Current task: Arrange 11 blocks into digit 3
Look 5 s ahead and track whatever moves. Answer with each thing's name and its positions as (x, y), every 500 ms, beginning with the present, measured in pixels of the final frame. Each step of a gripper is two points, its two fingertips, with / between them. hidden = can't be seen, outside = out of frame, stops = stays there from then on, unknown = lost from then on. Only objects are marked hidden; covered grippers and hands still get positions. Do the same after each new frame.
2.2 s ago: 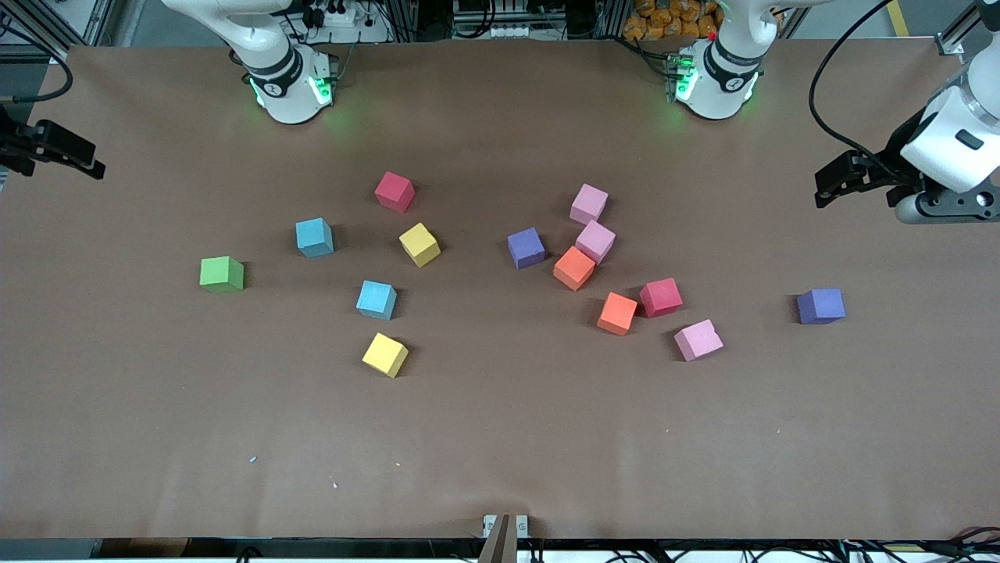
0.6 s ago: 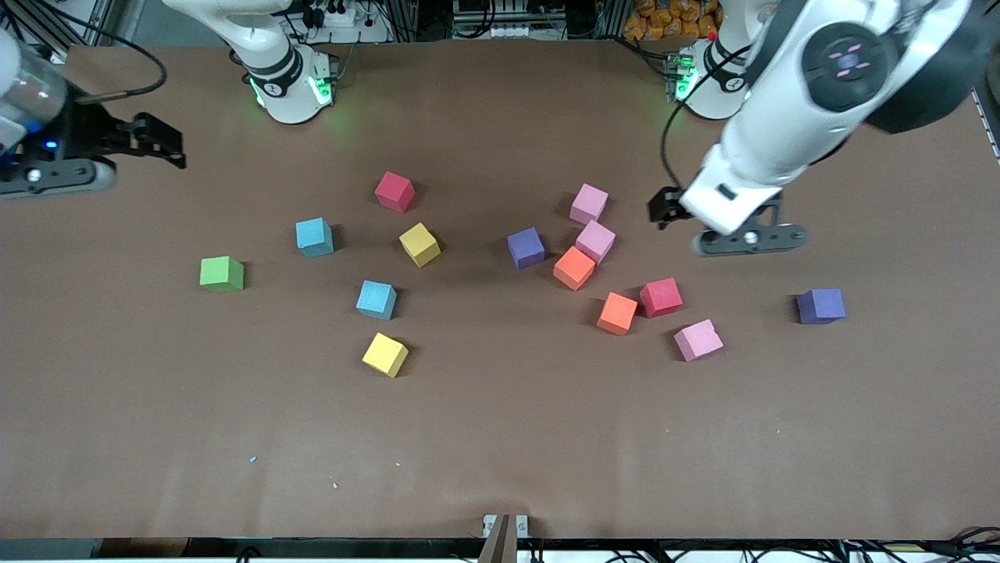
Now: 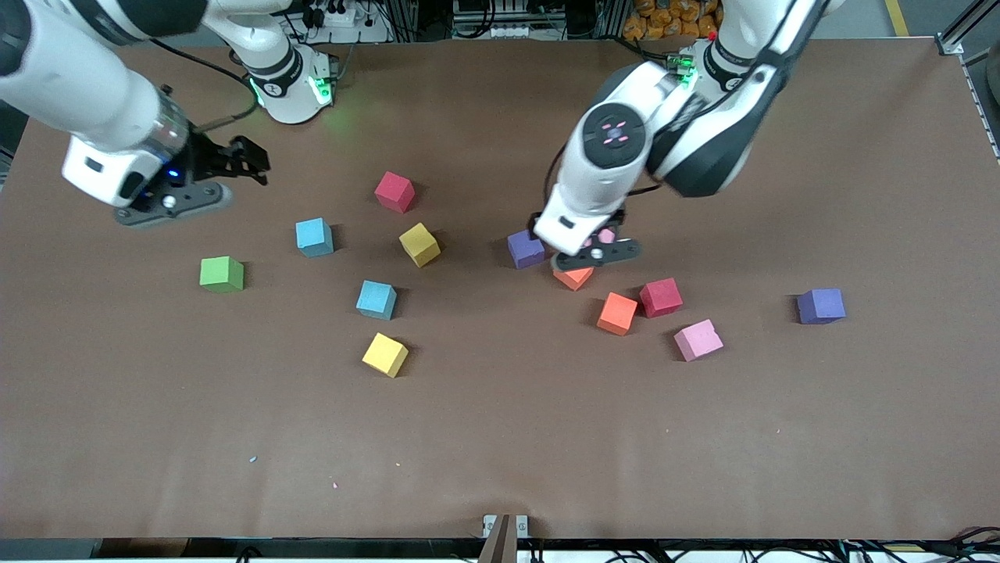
purple cube: (527, 247) hidden hidden hidden hidden hidden hidden hidden (498, 193) stops
robot's left gripper: (543, 240)/(591, 231) (514, 251)/(556, 239) (511, 250)/(551, 239) (507, 255)/(545, 245) (506, 253)/(543, 242) (513, 251)/(536, 244) (503, 231)/(525, 226) (493, 196)/(516, 194) (484, 187)/(507, 187) stops
robot's right gripper: (206, 196)/(264, 180) (288, 227)/(337, 207) (336, 249)/(378, 228) (376, 254)/(413, 232) (395, 257)/(428, 234) (402, 254)/(434, 230) (405, 253)/(435, 228) (407, 254)/(424, 239) (403, 259)/(419, 245) (400, 264)/(413, 246) (395, 264)/(404, 243)

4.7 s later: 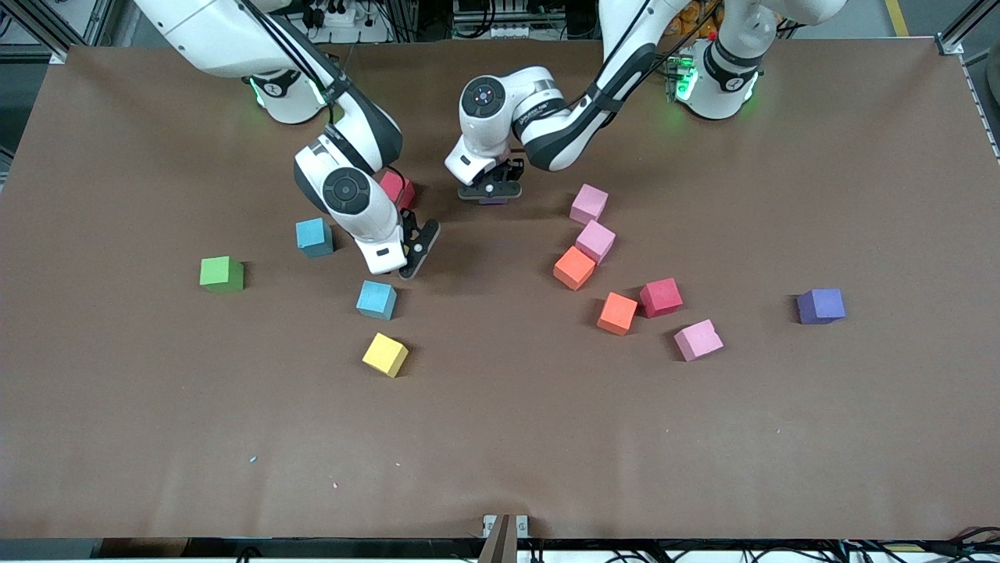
yellow cube: hidden hidden hidden hidden hidden (416, 233) (432, 217) (447, 200) (451, 193) (455, 191) (460, 190)
robot's left gripper: (480, 184)/(502, 184) (480, 182)/(502, 182) (480, 183)/(503, 184) (471, 184)/(508, 184) (469, 183)/(508, 183) (493, 196)/(535, 192) (548, 209)/(591, 214) (555, 197)/(593, 211) (566, 203)/(604, 218) stops
robot's right gripper: (396, 263)/(407, 244) (394, 264)/(401, 242) (389, 264)/(395, 243) (389, 264)/(395, 243) (390, 261)/(394, 239) (396, 251)/(399, 229) (424, 231)/(426, 210) (440, 209)/(443, 189) (442, 205)/(444, 186) (447, 203)/(449, 184) (454, 203)/(455, 184)

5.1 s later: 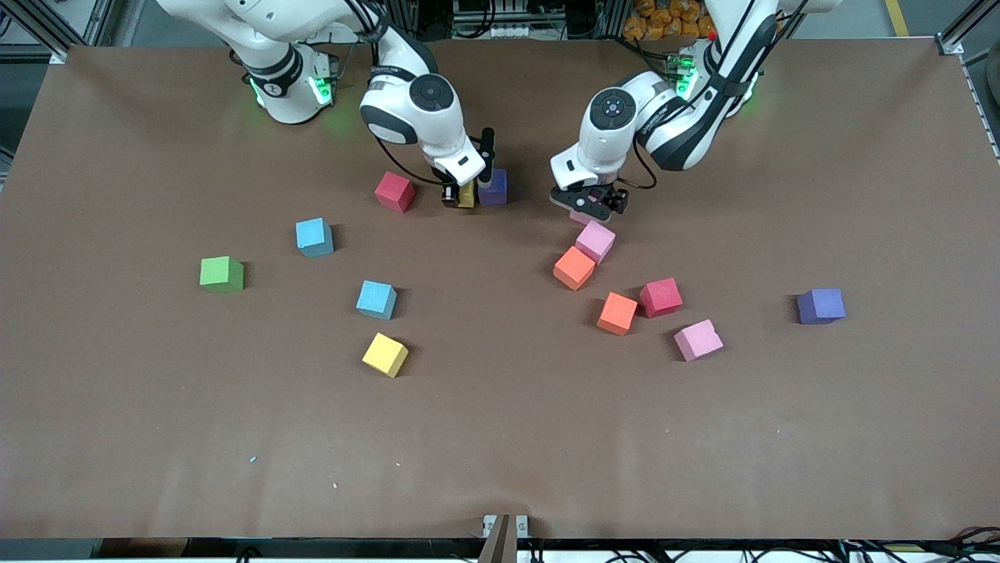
pink cube: (587, 205) (587, 205) (587, 205) (585, 206) (573, 206) (559, 200) (546, 198) (545, 195) (544, 195) (539, 193) (534, 191)
robot's left gripper: (571, 198)/(606, 213) (571, 197)/(607, 212) (574, 200)/(601, 211) (575, 204)/(596, 211) (563, 203)/(585, 206) (548, 200)/(570, 195) (538, 199)/(556, 187) (539, 200)/(553, 185) (539, 201)/(552, 185) (535, 199)/(546, 181) (537, 200)/(543, 180)

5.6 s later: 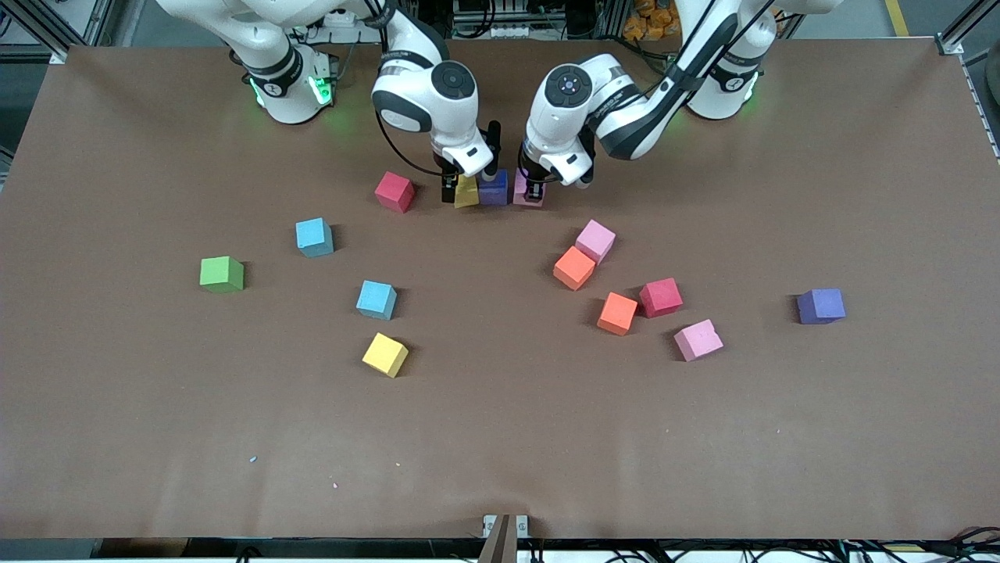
robot's right gripper: (449, 200)/(452, 165) (442, 194)/(448, 159) (410, 211)/(427, 176) (381, 224)/(404, 190) (370, 239)/(390, 201) (361, 232)/(384, 195) (363, 231)/(382, 192) (359, 231)/(378, 191) (344, 236)/(365, 196) (361, 225)/(381, 186) (373, 215)/(389, 179)

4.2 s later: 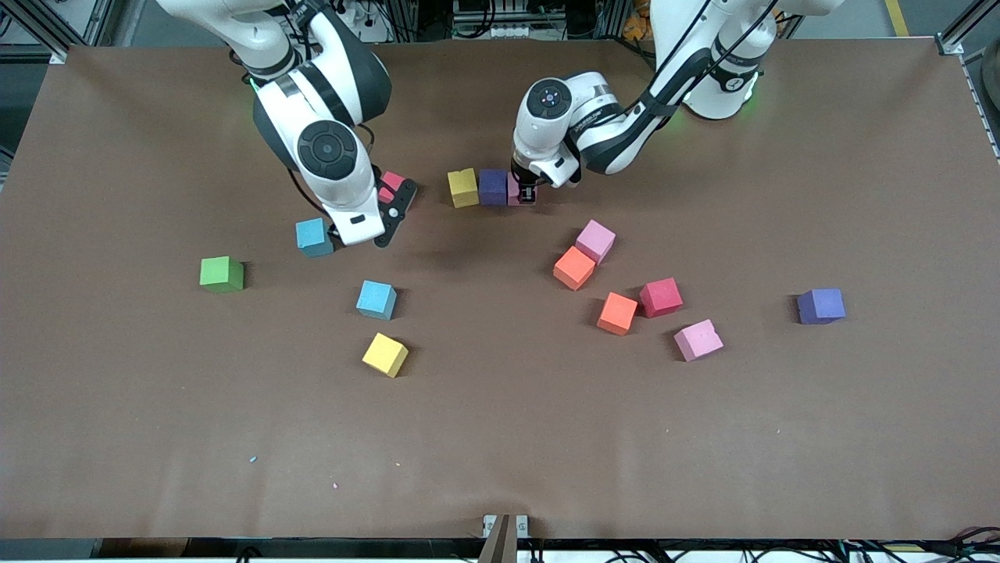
red cube: (395, 191) (395, 191) (396, 192) (397, 193) (397, 194) (398, 194) (398, 195) (401, 202) (408, 213) (417, 224) (439, 228)
robot's left gripper: (522, 199)/(521, 179) (519, 198)/(517, 178) (517, 198)/(516, 178) (516, 199)/(515, 178) (517, 204)/(516, 172) (515, 201)/(516, 166) (513, 201)/(515, 165) (513, 202)/(519, 166) (529, 229)/(543, 193) (568, 271)/(588, 234) (595, 313)/(614, 275)
robot's right gripper: (349, 233)/(370, 193) (367, 219)/(385, 182) (377, 213)/(392, 178) (381, 207)/(394, 173) (384, 208)/(397, 174) (387, 206)/(399, 175) (390, 202)/(398, 182) (390, 207)/(403, 190) (391, 217)/(409, 203) (402, 225)/(423, 215) (426, 228)/(449, 222)

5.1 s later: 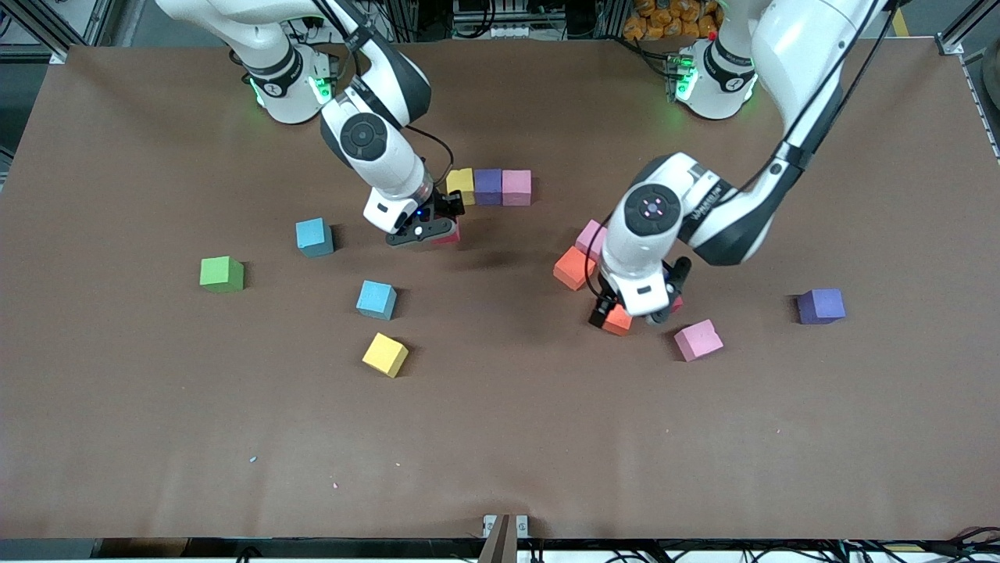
red cube: (444, 228) (453, 225) (455, 223) stops
robot's left gripper: (601, 320)/(619, 282) (610, 344)/(627, 305) (609, 338)/(626, 300) (613, 334)/(629, 297) (615, 335)/(631, 297) (614, 331)/(624, 306) (613, 336)/(623, 312) (617, 341)/(628, 316) (618, 338)/(629, 312) stops
robot's right gripper: (430, 227)/(453, 221) (440, 224)/(463, 221) (447, 223)/(470, 220) stops

